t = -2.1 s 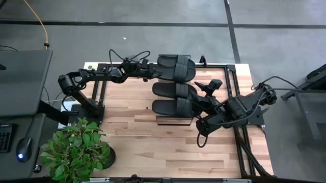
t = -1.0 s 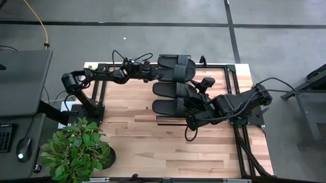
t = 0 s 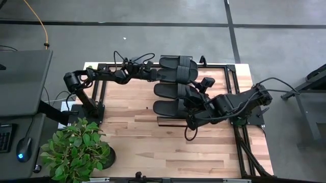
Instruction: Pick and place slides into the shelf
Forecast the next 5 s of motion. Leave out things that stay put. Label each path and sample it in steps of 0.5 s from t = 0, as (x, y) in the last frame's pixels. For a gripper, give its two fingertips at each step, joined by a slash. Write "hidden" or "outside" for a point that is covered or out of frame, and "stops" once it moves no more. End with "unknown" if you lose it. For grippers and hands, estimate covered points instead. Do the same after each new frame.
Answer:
robot's left gripper: (164, 79)/(167, 78) (161, 74)/(162, 73) (156, 68)/(157, 69) (158, 74)/(157, 75) (159, 72)/(157, 74) (157, 68)/(152, 70) stops
robot's right gripper: (186, 87)/(191, 80) (188, 75)/(193, 68) (177, 74)/(180, 68) (181, 76)/(184, 70) (181, 80)/(184, 75) (181, 69)/(185, 64) (188, 79)/(192, 74) (190, 81)/(194, 76) (186, 72)/(191, 66) (183, 70)/(187, 65) (185, 73)/(189, 68)

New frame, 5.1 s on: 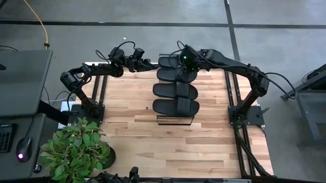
robot's left gripper: (157, 68)/(152, 69) (154, 64)/(149, 67) (137, 62)/(129, 71) (126, 58)/(124, 69) (114, 62)/(115, 73) (114, 70)/(115, 80) (114, 72)/(115, 81) (119, 86)/(117, 96) (125, 84)/(123, 93) (137, 90)/(136, 100) (130, 95)/(130, 105)
robot's right gripper: (184, 71)/(188, 66) (172, 66)/(175, 61) (165, 71)/(166, 65) (162, 77)/(162, 70) (174, 75)/(173, 67) (201, 81)/(199, 72) (211, 87)/(211, 79) (215, 100)/(212, 93) (219, 97)/(216, 89) (221, 102)/(216, 95) (218, 113)/(213, 106)

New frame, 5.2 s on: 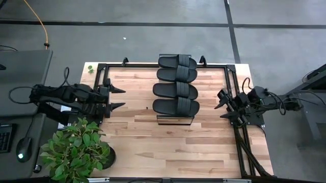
robot's left gripper: (126, 93)/(127, 103) (125, 98)/(125, 108) (127, 102)/(125, 112) (128, 104)/(127, 114) (129, 108)/(126, 117) stops
robot's right gripper: (219, 116)/(214, 109) (218, 119)/(214, 111) (216, 121)/(212, 113) (215, 120)/(210, 112) (208, 122)/(204, 115) (205, 125)/(202, 119) stops

